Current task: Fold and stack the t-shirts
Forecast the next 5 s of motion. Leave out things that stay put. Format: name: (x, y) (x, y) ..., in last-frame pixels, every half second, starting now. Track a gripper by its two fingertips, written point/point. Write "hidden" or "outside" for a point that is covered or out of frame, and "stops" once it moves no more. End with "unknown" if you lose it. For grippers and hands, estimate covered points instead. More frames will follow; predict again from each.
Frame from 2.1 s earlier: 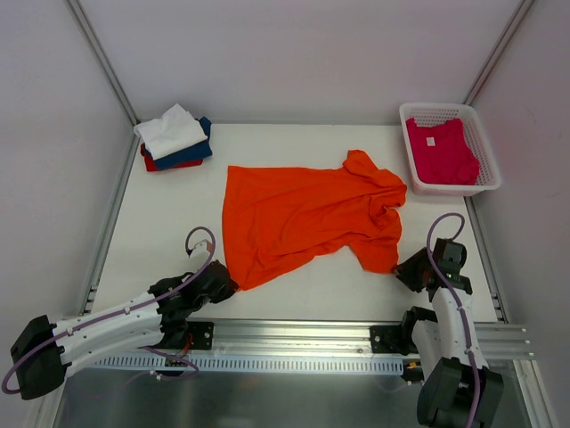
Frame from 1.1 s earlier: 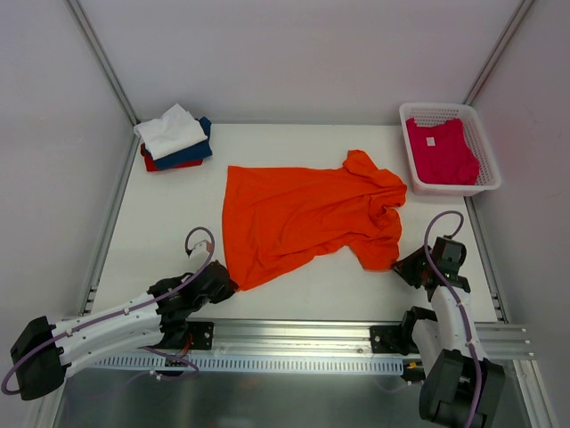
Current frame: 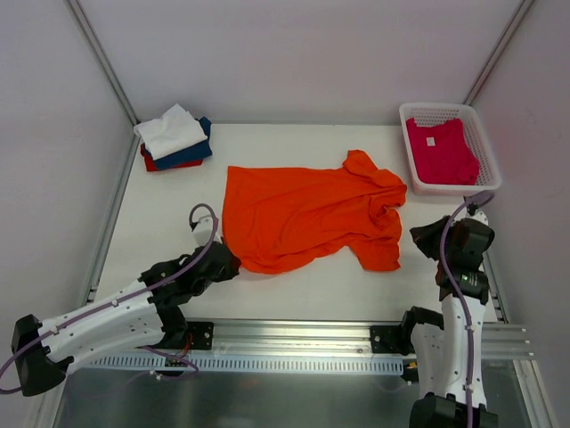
orange t-shirt: (310, 214) (313, 212) (312, 213) (312, 213) (312, 212) (311, 210) (302, 204) (282, 188) (303, 186) (323, 193) (323, 172)
robot's left gripper: (237, 259)/(239, 259) (235, 238)/(237, 237) (233, 248)/(234, 248) (232, 249)/(233, 249) (232, 250)/(233, 250) (230, 242)/(231, 242) (195, 188)/(196, 188) (122, 138)/(123, 138) (92, 133)/(94, 134) (155, 125)/(156, 126) (216, 108)/(218, 108)
robot's right gripper: (413, 230)/(413, 230) (413, 227)/(416, 230) (389, 268)/(395, 277) (390, 262)/(395, 270) (392, 265)/(392, 265) (409, 229)/(409, 229) (442, 171)/(442, 171) (473, 111)/(473, 111) (511, 85)/(511, 85) (489, 65)/(489, 65) (464, 66)/(464, 66)

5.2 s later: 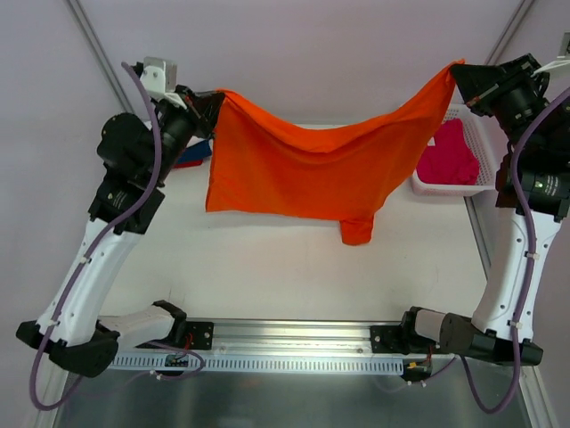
orange t-shirt: (323, 164) (316, 140) (307, 126) (306, 128) (306, 131) (308, 117) (306, 100) (304, 133) (297, 125) (310, 79) (309, 117)
robot's left gripper: (219, 90)/(221, 90) (210, 72)/(211, 72) (189, 70)/(190, 70) (197, 77)/(198, 76) (201, 86)/(202, 85) (201, 80)/(201, 80) (177, 21)/(178, 21) outside (199, 36)/(199, 36) (201, 38)/(201, 38) (204, 77)/(205, 76)
robot's right gripper: (456, 65)/(456, 65) (430, 34)/(430, 34) (416, 39)/(416, 39) (425, 13)/(425, 13) (396, 24)/(396, 24) (397, 10)/(397, 10) outside outside outside outside (386, 52)/(386, 52)

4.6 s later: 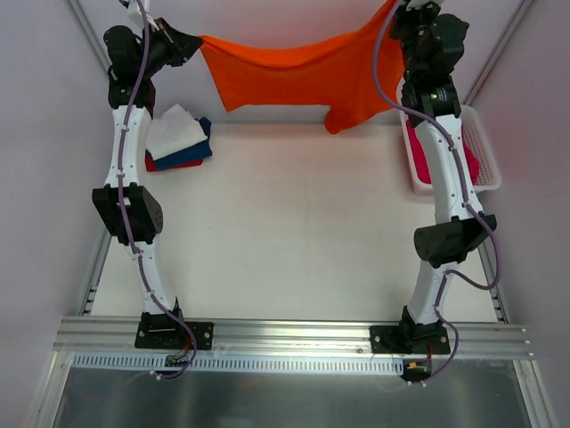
orange t-shirt: (312, 74) (309, 122) (299, 160) (294, 183) (292, 193) (290, 204) (291, 209) (292, 213) stops
robot's left gripper: (200, 37)/(201, 37) (208, 92)/(208, 92) (221, 187)/(221, 187) (221, 218)/(221, 217) (207, 242)/(208, 241) (195, 254)/(196, 253) (190, 258)/(194, 253) (181, 265)/(200, 245) (182, 230)/(205, 214) (200, 180)/(222, 169) (206, 176)/(227, 167)
robot's right gripper: outside (382, 72)/(382, 72) (365, 172)/(365, 172) (346, 230)/(346, 230) (363, 262)/(363, 262) (392, 271)/(392, 271) (398, 274)/(399, 274) (393, 266)/(403, 272) (369, 224)/(390, 231) (348, 181)/(368, 184) (348, 179)/(371, 182)

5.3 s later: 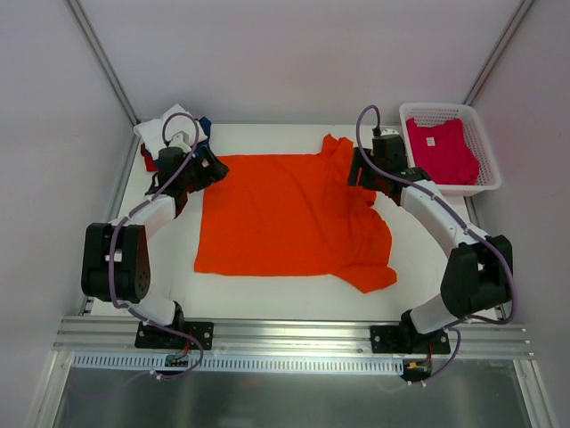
robot's left gripper: (206, 177)/(227, 167) (205, 147)/(226, 140) (205, 166)/(225, 158) (210, 161)/(227, 154) (206, 156)/(225, 149) (208, 156)/(227, 149) (211, 158)/(224, 153) (215, 162)/(222, 159) stops
robot's right gripper: (351, 178)/(373, 182) (346, 164)/(367, 168) (354, 147)/(372, 154) (351, 146)/(368, 152) (352, 142)/(368, 150) (356, 145)/(372, 154) (358, 143)/(372, 153) (360, 140)/(374, 150) (359, 136)/(373, 146) (358, 139)/(371, 150) (356, 127)/(364, 139)

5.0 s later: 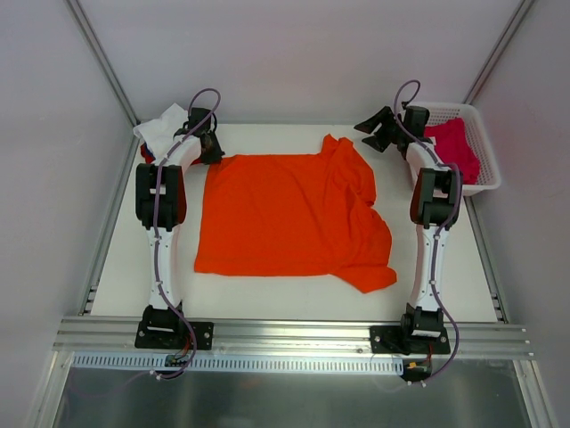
robot's right gripper: (357, 128)/(364, 140) (355, 129)/(360, 140) (350, 147)/(361, 156) (343, 142)/(356, 150) (342, 144)/(354, 152) (343, 139)/(353, 146) (348, 138)/(355, 144) (351, 141)/(354, 143) stops

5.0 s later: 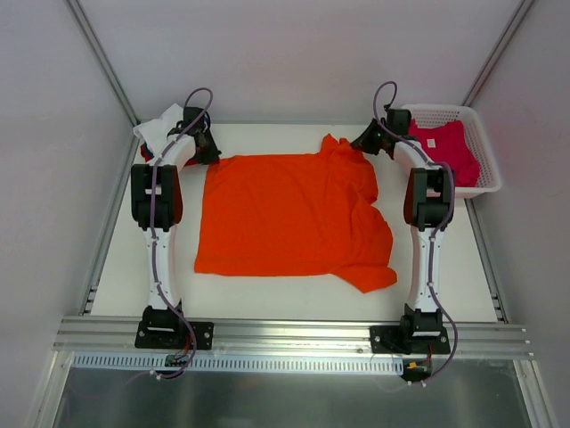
orange t-shirt: (293, 216) (294, 214) (296, 223) (297, 229) (297, 230) stops
robot's left gripper: (218, 161)/(218, 161) (213, 152)/(214, 152) (208, 172)/(209, 172) (205, 190)/(206, 189) (206, 195)/(207, 195) (205, 201)/(208, 200) (200, 204)/(214, 198) (201, 199)/(216, 193) (212, 196)/(227, 191) (219, 193)/(233, 188) (219, 194)/(233, 189)
robot's right gripper: (352, 145)/(352, 145) (361, 134)/(361, 134) (370, 151)/(370, 151) (372, 179)/(372, 179) (370, 209)/(370, 209) (369, 224)/(369, 224) (369, 234)/(369, 234) (366, 244)/(372, 247) (372, 227)/(380, 230) (348, 208)/(353, 210) (340, 203)/(346, 204)

